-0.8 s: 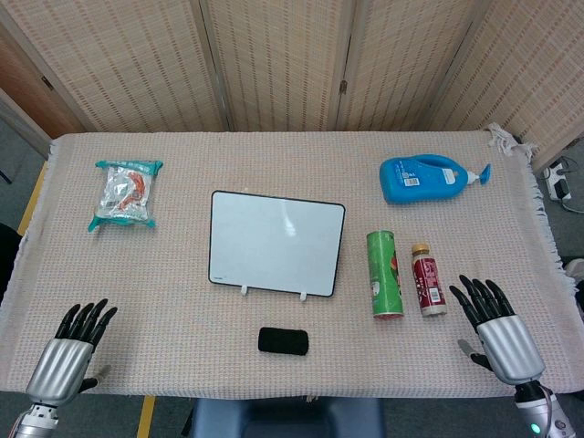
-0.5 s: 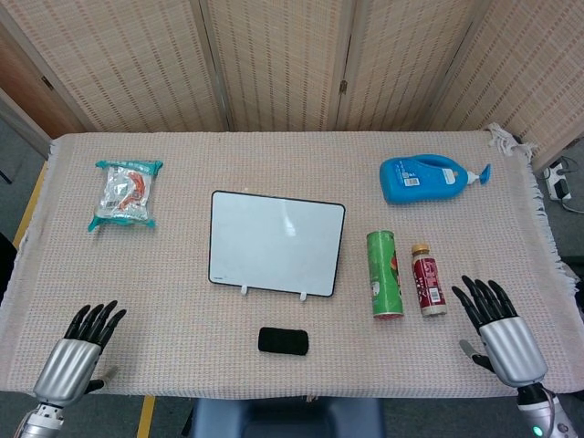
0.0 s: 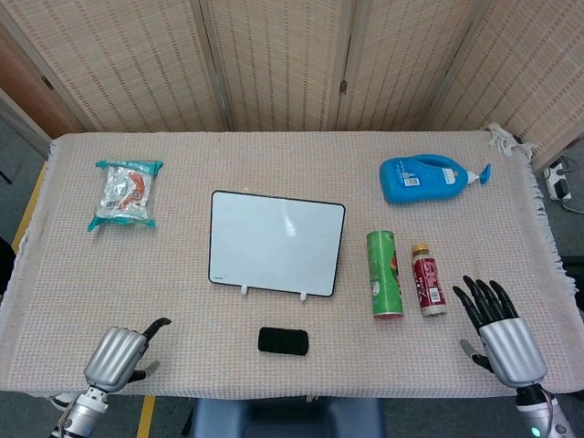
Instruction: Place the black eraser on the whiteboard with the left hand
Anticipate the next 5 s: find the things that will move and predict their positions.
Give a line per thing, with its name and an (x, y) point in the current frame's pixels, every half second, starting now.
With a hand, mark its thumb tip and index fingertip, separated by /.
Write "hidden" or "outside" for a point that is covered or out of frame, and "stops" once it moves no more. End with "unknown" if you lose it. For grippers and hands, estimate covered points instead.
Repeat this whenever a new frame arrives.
black eraser: (283, 341) (283, 341) (283, 341) (283, 341) (283, 341) (288, 340) (280, 303) (276, 261) (284, 259) stops
left robot hand: (158, 363)/(170, 321) (200, 370)/(216, 324) (237, 360)/(253, 320) (262, 361)/(274, 325) (272, 358)/(283, 326) (281, 355)/(291, 325) (273, 319)/(281, 290) (269, 276)/(276, 247) (278, 274)/(286, 244) (282, 274)/(291, 238) (272, 288)/(284, 243)
right robot hand: (461, 341)/(454, 287) (462, 341)/(455, 287) (464, 341)/(459, 287) (467, 340)/(463, 286) (473, 340)/(470, 285) (477, 340)/(475, 285) (477, 340)/(475, 284) (480, 341)/(481, 284) (483, 344)/(484, 286) stops

